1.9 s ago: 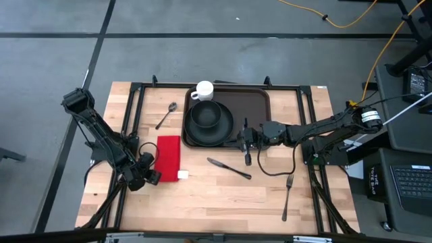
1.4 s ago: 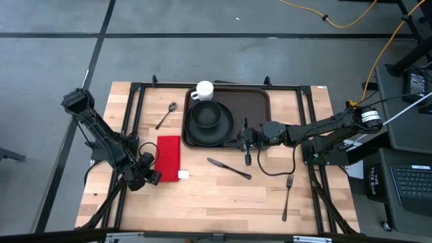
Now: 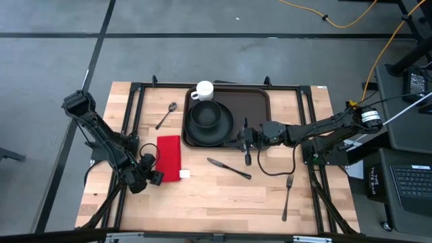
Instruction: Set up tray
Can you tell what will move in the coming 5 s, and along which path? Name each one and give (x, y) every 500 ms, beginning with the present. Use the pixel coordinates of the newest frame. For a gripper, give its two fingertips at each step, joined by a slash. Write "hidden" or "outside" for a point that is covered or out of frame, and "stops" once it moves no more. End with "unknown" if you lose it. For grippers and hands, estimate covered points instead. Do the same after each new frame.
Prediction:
red folded napkin: (169, 158) (169, 158) (170, 157) (174, 154) (178, 155) (182, 158) stops
robot's left gripper: (155, 176)/(160, 178) (155, 176)/(158, 178) (159, 177)/(159, 178) (167, 171)/(167, 171) (177, 173)/(177, 173) (183, 168)/(183, 168) (186, 165)/(186, 165) stops
robot's right gripper: (224, 144)/(224, 143) (224, 144)/(224, 143) (224, 144)/(224, 143) (224, 144)/(224, 143) (224, 151)/(224, 150) (214, 161)/(214, 159) (204, 170)/(203, 164) (198, 173)/(197, 166) (196, 170)/(195, 163) (197, 167)/(196, 160) (197, 166)/(196, 159)

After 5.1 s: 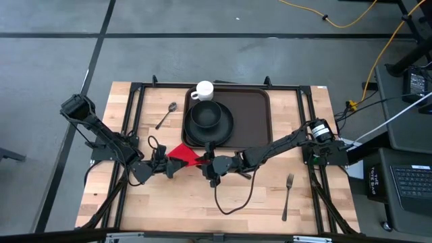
red folded napkin: (184, 156) (184, 156) (187, 158) (194, 161) (209, 148) (225, 130) (240, 116) (246, 110) (250, 98) (249, 100) (247, 93)
robot's left gripper: (188, 163)/(188, 163) (189, 163)/(189, 163) (189, 167)/(189, 169) (186, 167)/(185, 171) (185, 165)/(185, 169) (192, 153)/(192, 156) (197, 144)/(197, 144) (198, 138)/(198, 139) stops
robot's right gripper: (197, 166)/(196, 160) (197, 163)/(197, 162) (198, 164)/(198, 163) (204, 162)/(204, 162) (219, 149)/(219, 148) (231, 126)/(231, 125) (247, 111)/(247, 110) (251, 103)/(251, 102) (251, 86)/(250, 85) (248, 95)/(248, 94) (248, 83)/(248, 82)

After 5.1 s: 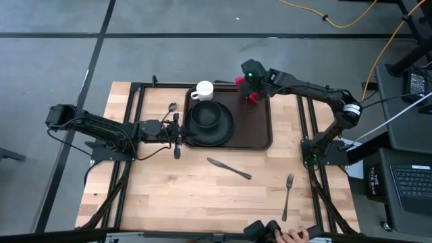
red folded napkin: (247, 91) (248, 89) (246, 99) (248, 107) (250, 110) (250, 111) stops
robot's left gripper: (198, 136)/(198, 136) (198, 136)/(198, 136) (198, 136)/(198, 136) (198, 136)/(198, 136) (198, 136)/(198, 136) (198, 136)/(198, 136) (198, 136)/(198, 136) (198, 136)/(198, 136) (198, 136)/(198, 136) (196, 136)/(196, 137) (187, 136)/(187, 136)
robot's right gripper: (247, 79)/(247, 78) (248, 76)/(248, 76) (245, 91)/(245, 91) (248, 104)/(248, 103) (250, 114)/(250, 113) (252, 120)/(251, 119) (251, 126)/(249, 123) (253, 133)/(252, 130) (250, 137)/(250, 135) (248, 138)/(248, 137) (251, 148)/(251, 148)

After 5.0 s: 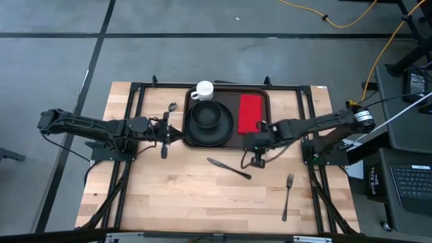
metal fork: (288, 197) (288, 197) (288, 197) (288, 197) (288, 197) (288, 197) (288, 197) (288, 197) (287, 197) (281, 196) (277, 196)
robot's right gripper: (251, 148)/(251, 148) (256, 165)/(256, 165) (272, 174)/(272, 174) (284, 188)/(284, 188) (290, 193)/(292, 193) (291, 194)/(293, 193) (287, 193)/(293, 192) (286, 193)/(292, 193) (283, 193)/(289, 193) (277, 191)/(283, 191) (274, 190)/(279, 190)

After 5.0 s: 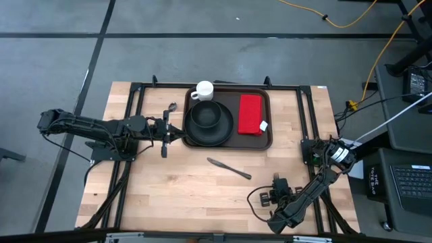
metal fork: (277, 196) (276, 196) (275, 196) (275, 197) (274, 194) (267, 180) (258, 161) (256, 142) (259, 129) (256, 118) (253, 113)
robot's left gripper: (188, 134)/(188, 134) (188, 134)/(188, 134) (188, 134)/(188, 134) (188, 134)/(188, 134) (188, 133)/(188, 134) (188, 134)/(188, 134) (188, 135)/(188, 135) (188, 136)/(188, 136) (188, 136)/(188, 136) (187, 126)/(187, 126) (185, 118)/(185, 118)
robot's right gripper: (274, 190)/(279, 190) (275, 192)/(279, 191) (276, 192)/(277, 191) (278, 192)/(279, 191) (279, 189)/(279, 189) (267, 173)/(267, 172) (257, 155)/(258, 155) (250, 143)/(251, 142) (254, 125)/(255, 125) (251, 112)/(252, 112) (249, 105)/(250, 105)

